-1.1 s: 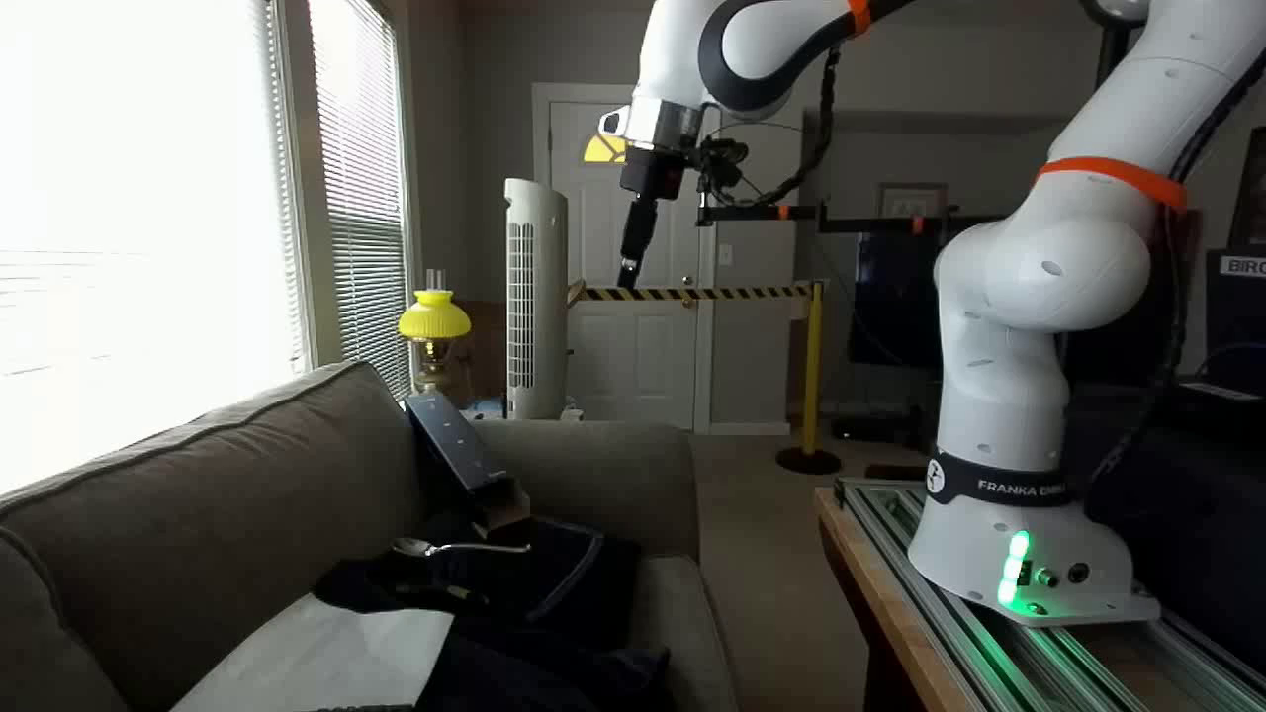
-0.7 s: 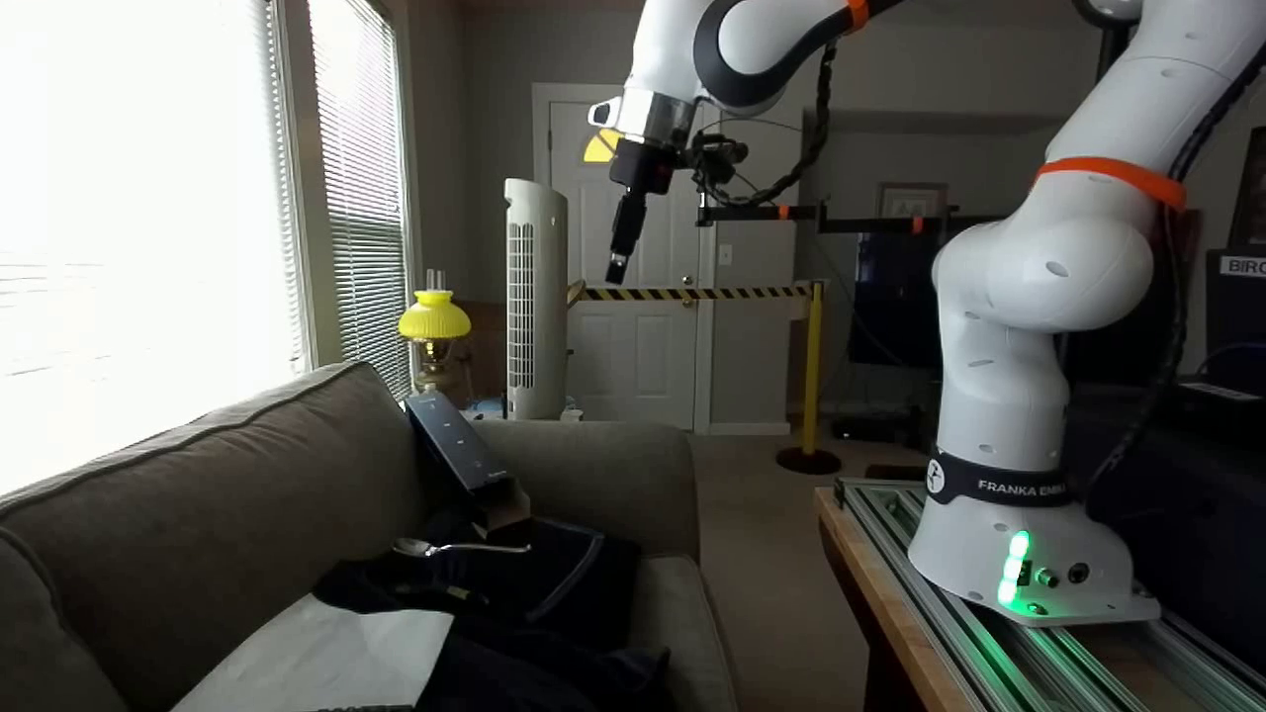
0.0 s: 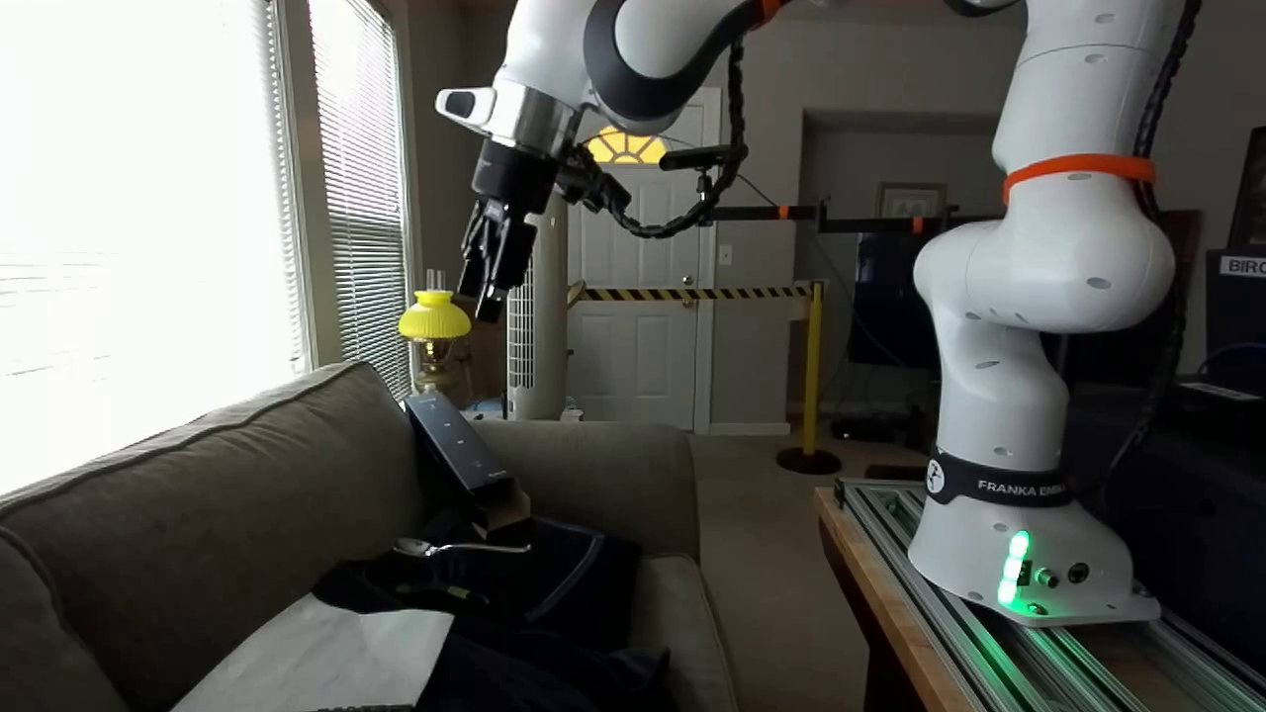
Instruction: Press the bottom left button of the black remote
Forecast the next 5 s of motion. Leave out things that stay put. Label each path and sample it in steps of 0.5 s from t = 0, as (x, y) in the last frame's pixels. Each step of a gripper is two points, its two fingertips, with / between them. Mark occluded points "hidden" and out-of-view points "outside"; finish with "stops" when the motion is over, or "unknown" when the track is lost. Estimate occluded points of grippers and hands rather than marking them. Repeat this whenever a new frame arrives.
gripper: (466, 297)/(486, 321) (417, 385)/(454, 409) (409, 487)/(463, 510) (410, 541)/(461, 568) (407, 537)/(458, 563) (414, 625)/(449, 645) (428, 669)/(429, 670) (406, 682)/(407, 682) (401, 703)/(402, 704) stops

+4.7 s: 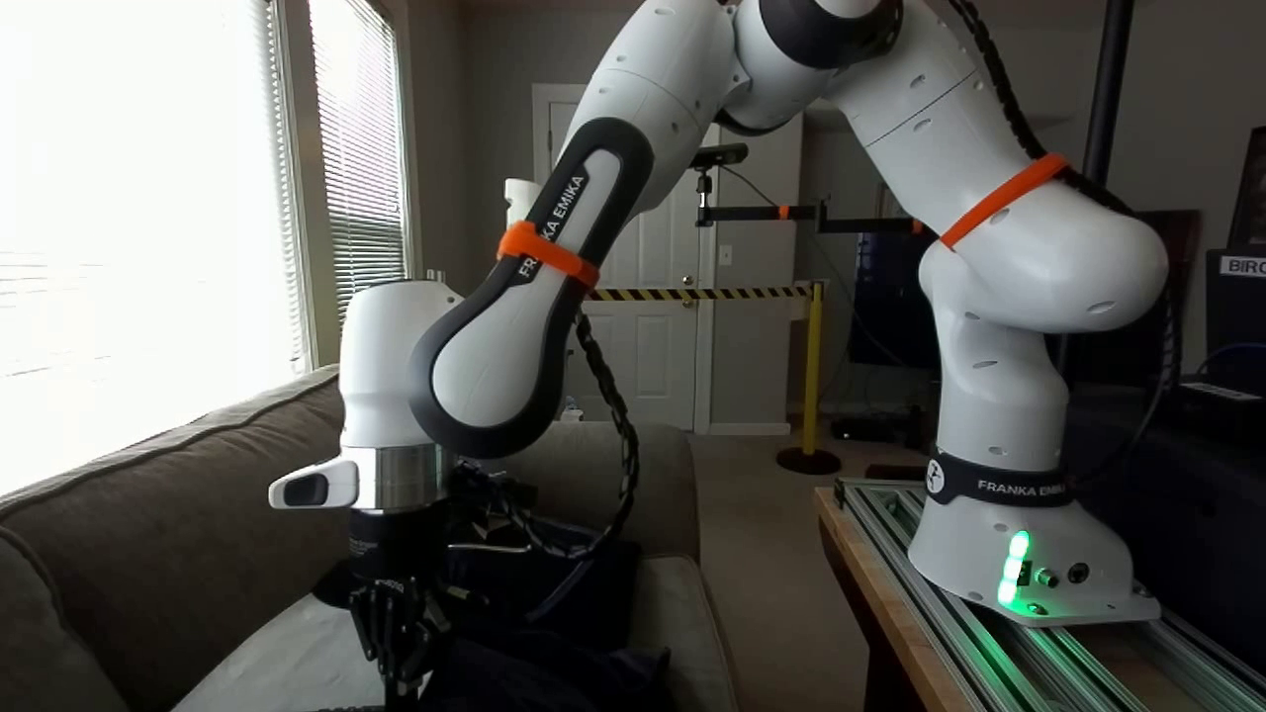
gripper: outside outside outside outside outside outside outside (411, 708)/(412, 709) (425, 555)/(446, 573) (527, 381)/(557, 403) (563, 348)/(587, 362)

